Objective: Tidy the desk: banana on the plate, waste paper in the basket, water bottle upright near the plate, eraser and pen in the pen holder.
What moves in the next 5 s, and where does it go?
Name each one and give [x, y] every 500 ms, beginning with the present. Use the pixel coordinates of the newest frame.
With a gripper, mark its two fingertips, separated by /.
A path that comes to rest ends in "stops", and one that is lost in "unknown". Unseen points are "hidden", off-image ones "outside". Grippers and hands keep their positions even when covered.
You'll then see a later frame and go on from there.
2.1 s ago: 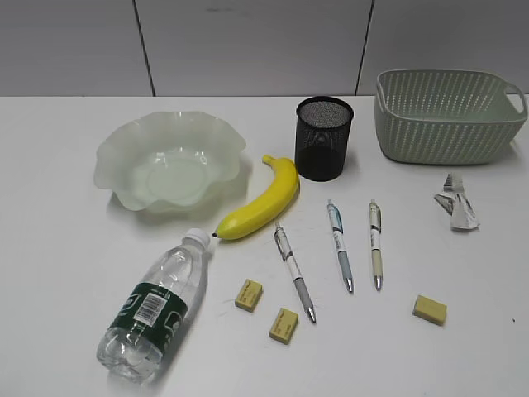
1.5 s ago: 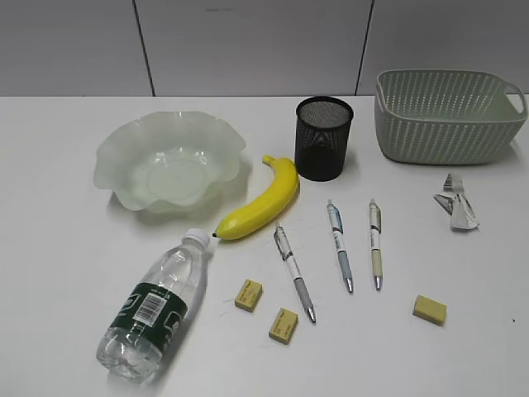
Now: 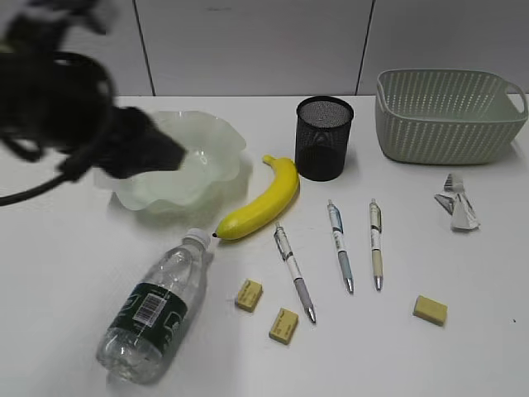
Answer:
yellow banana: [264, 203] [264, 203] [264, 203] [254, 198] [226, 185] [198, 172] [178, 162] [174, 160] [170, 157] stops
robot's left gripper: [141, 137]/[173, 158] [271, 163]/[299, 180] [263, 178]/[291, 200] [262, 197]/[279, 210] [256, 179]/[275, 190] [203, 135]/[224, 143] [150, 116]/[183, 124] [101, 97]/[140, 108] outside outside outside
robot's right gripper: outside outside outside outside outside outside outside outside outside outside [515, 227]/outside

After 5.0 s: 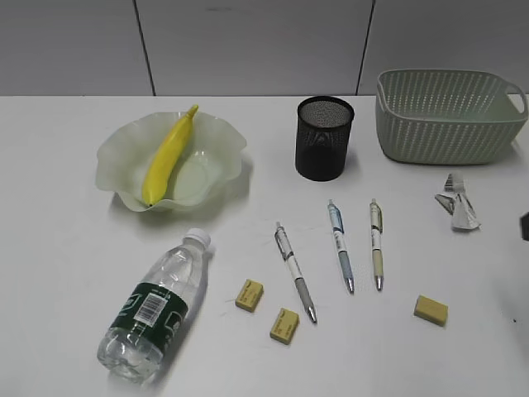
crumpled waste paper: [457, 203] [477, 162] [497, 121] [496, 105] [469, 121] [460, 126] stops
robot's left gripper: outside outside outside outside outside outside outside outside [93, 243]/[133, 261] [147, 245]/[190, 268] [163, 268]/[196, 286]
robot's right gripper: [527, 234]/outside [443, 210]/[483, 209] [490, 189]/[491, 189] [486, 74]/[491, 74] [490, 63]/outside outside outside stops

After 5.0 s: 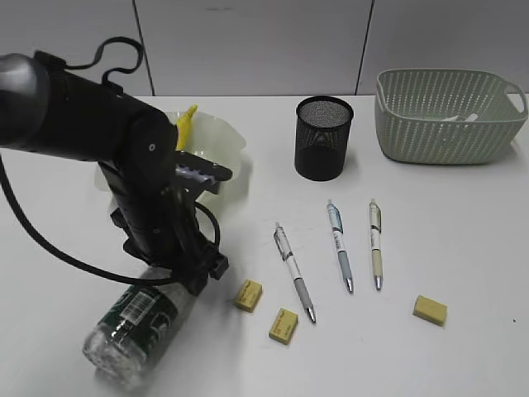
clear water bottle with green label: [149, 307] [151, 269] [146, 251] [140, 234] [147, 218] [155, 217] [143, 227] [123, 238] [116, 242] stops
robot's left gripper: [165, 269]/[194, 286] [165, 216]/[194, 228] [103, 159]/[132, 169] [134, 195]/[161, 214] [159, 160]/[186, 180] [167, 187]/[192, 206] [162, 190]/[187, 208] [138, 189]/[178, 217] [79, 118]/[126, 139] outside outside

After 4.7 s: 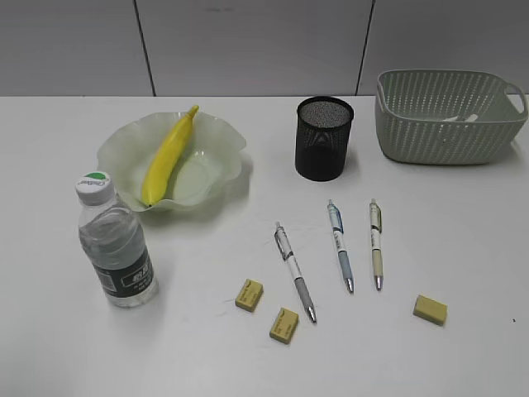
beige and white pen: [376, 244] [376, 244] [376, 244] [376, 244] [376, 244] [380, 245] [384, 224] [376, 113] [350, 118] [325, 123] [316, 125]
robot's right gripper: outside outside outside [494, 213]/[515, 211] [368, 221]/[405, 215] [359, 224]/[387, 220] [371, 230]/[380, 229] [362, 1]/outside [323, 65]/[333, 63] [328, 38]/[368, 30] outside

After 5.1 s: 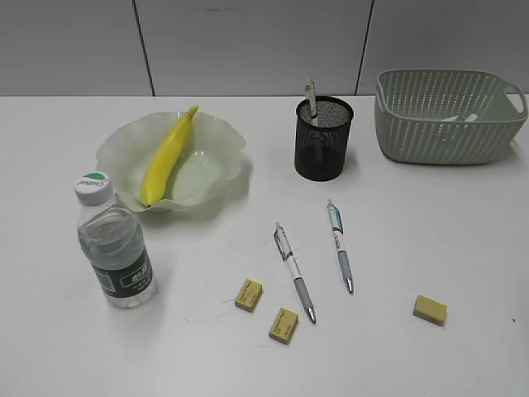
grey and white pen: [294, 271] [294, 271] [294, 271] [294, 271] [294, 271] [293, 269] [318, 216] [345, 103] [328, 61] [329, 94] [320, 125]
yellow eraser: [283, 326] [283, 326] [283, 326] [283, 326] [283, 326] [256, 335] [228, 345] stops
robot's left gripper: outside outside outside [274, 165]/[315, 183] [270, 226]/[311, 234] [269, 241]/[292, 242] [309, 226]/[318, 225] [368, 3]/[379, 3] [349, 7]/[357, 9] [341, 46]/[360, 51] outside

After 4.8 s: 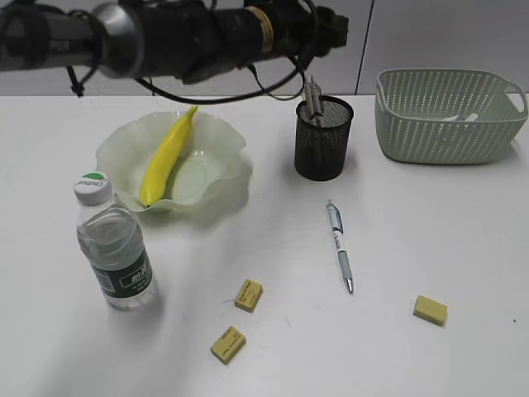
blue and white pen: [340, 246] [340, 246] [340, 246] [340, 246] [340, 246] [340, 246] [341, 246] [346, 246] [348, 168] [338, 83] [328, 87]
robot's left gripper: [317, 18]/[343, 21] [213, 20]/[233, 29] outside outside stops
robot's right gripper: outside outside outside outside outside [403, 173]/[432, 167] [326, 201]/[356, 197] [329, 229]/[348, 226] [336, 174]/[347, 173] [322, 6]/[333, 4] [319, 62]/[344, 58]

